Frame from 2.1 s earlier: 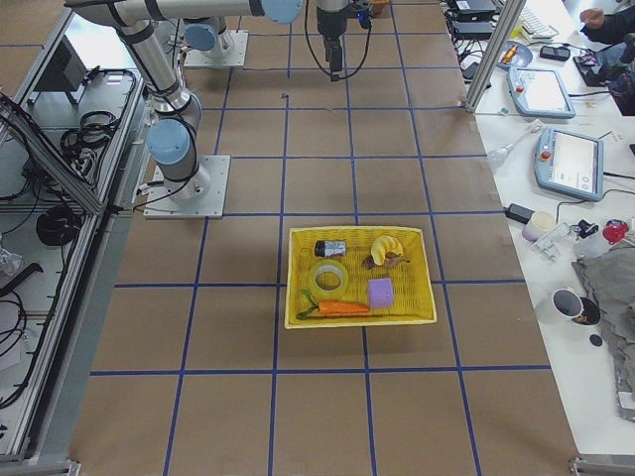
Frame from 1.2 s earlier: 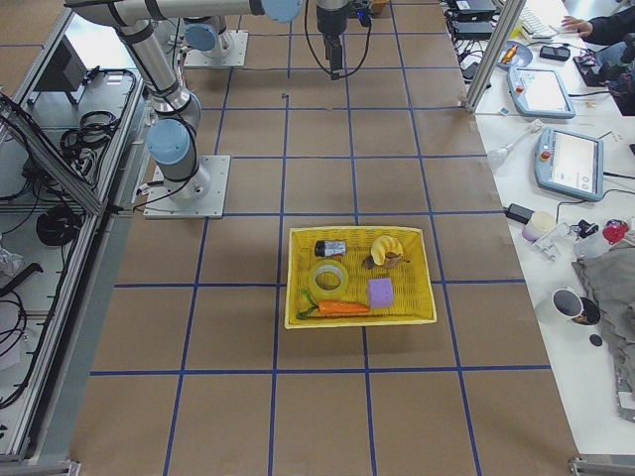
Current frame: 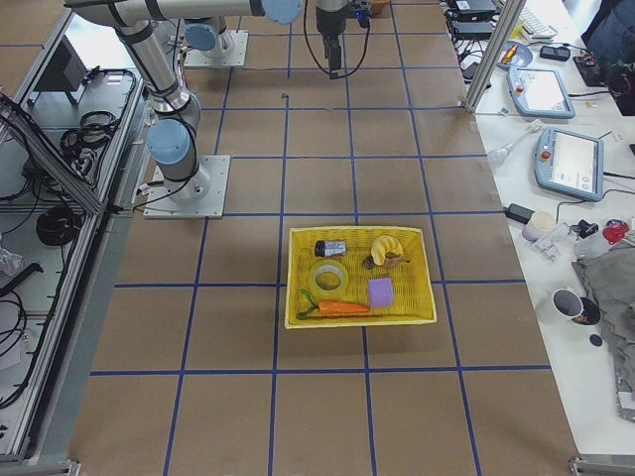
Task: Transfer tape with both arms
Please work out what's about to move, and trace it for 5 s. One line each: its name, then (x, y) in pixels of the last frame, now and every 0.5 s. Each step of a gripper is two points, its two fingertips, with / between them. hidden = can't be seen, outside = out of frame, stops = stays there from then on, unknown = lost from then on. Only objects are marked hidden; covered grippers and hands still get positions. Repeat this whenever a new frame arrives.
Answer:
robot's left gripper: outside outside outside outside outside outside outside stops
robot's right gripper: (329, 59)/(334, 79) (329, 60)/(334, 79) (331, 60)/(335, 79) (341, 75)/(346, 94) (355, 133)/(367, 154) (350, 208)/(366, 233) (331, 241)/(342, 268) (322, 251)/(331, 278) (317, 254)/(324, 280) (318, 258)/(325, 281) (317, 260)/(323, 282)

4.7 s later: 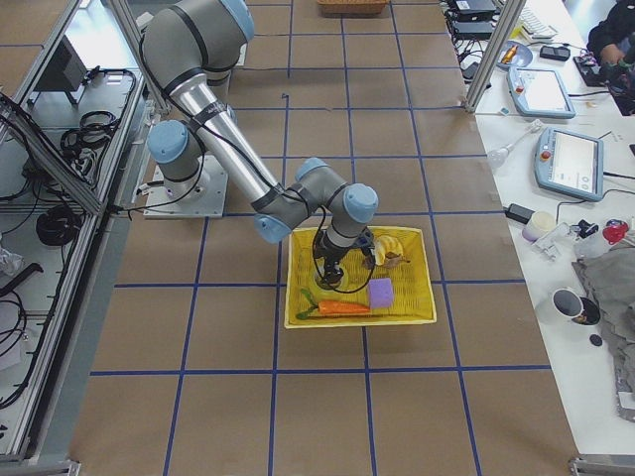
yellow tape roll: (328, 279) (329, 280) (329, 282) (334, 267) (342, 235) (354, 165) (365, 102) (361, 102) stops
robot's left gripper: outside/(361, 1) outside/(362, 2) outside outside outside outside outside outside outside outside outside/(352, 1)
robot's right gripper: (317, 259)/(324, 282) (317, 261)/(323, 281) (320, 268)/(322, 274) (325, 255)/(327, 261) (343, 201)/(344, 207) (363, 120)/(362, 124) (371, 90)/(369, 93) (368, 91)/(365, 94) (366, 88)/(362, 93) (377, 76)/(366, 90) (387, 85)/(380, 106)

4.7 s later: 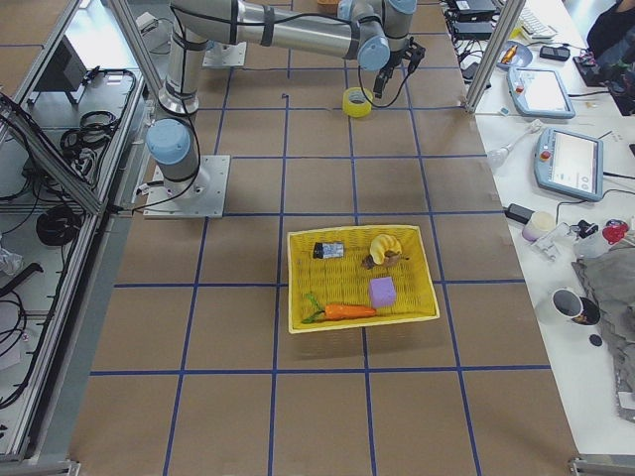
yellow tape roll: (357, 102) (357, 102) (357, 102) (357, 102) (358, 102) (363, 97) (368, 92) (372, 78) hidden hidden hidden
robot's left gripper: outside outside/(354, 9) (348, 37)/(355, 50) (355, 64)/(361, 75) (358, 78)/(365, 89) (357, 89)/(362, 97) (363, 85)/(364, 87) (368, 54)/(369, 56) outside/(357, 0) outside outside
robot's right gripper: (385, 78)/(375, 95) (377, 92)/(372, 112) (350, 93)/(348, 113) (341, 79)/(340, 99) (336, 72)/(336, 92) stops

